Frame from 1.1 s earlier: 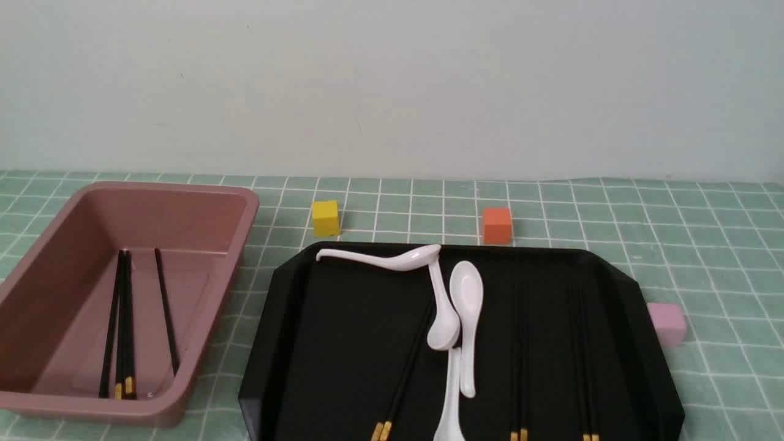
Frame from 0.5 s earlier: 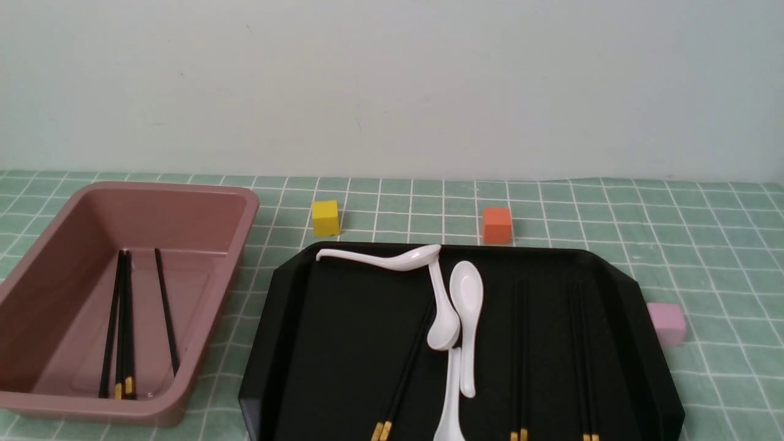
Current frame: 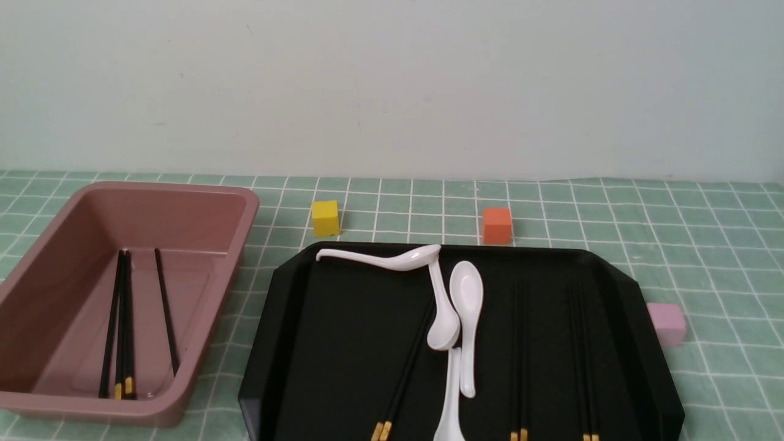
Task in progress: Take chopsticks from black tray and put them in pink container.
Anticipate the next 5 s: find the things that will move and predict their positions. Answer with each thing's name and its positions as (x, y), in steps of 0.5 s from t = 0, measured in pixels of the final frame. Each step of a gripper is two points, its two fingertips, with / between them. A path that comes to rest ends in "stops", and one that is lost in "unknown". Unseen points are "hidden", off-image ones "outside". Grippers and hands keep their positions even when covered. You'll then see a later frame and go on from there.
pair of black chopsticks with gold ends: (403, 375) (403, 375) (403, 375) (403, 375) (403, 375) (403, 375) (403, 375) (405, 375) (399, 368) (317, 308) (131, 272)
robot's left gripper: outside outside (60, 430)/(58, 427) outside outside (342, 423)/(369, 426) (374, 398)/(408, 412) (385, 396)/(417, 409) (396, 412)/(408, 416) (302, 327)/(317, 328) (116, 300)/(131, 297)

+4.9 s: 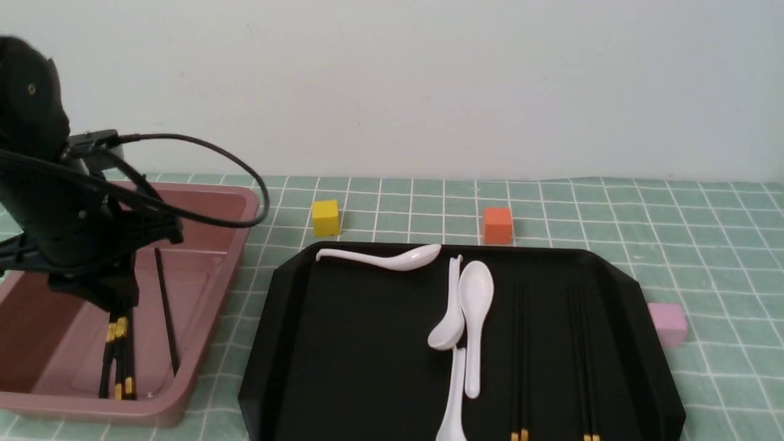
pair of black chopsticks with gold ends: (129, 269) (142, 289) (147, 325) stops
robot's left gripper: (117, 302)/(133, 299) (128, 319)/(152, 314) (73, 287)/(73, 287) (21, 369)/(21, 369) outside outside outside stops

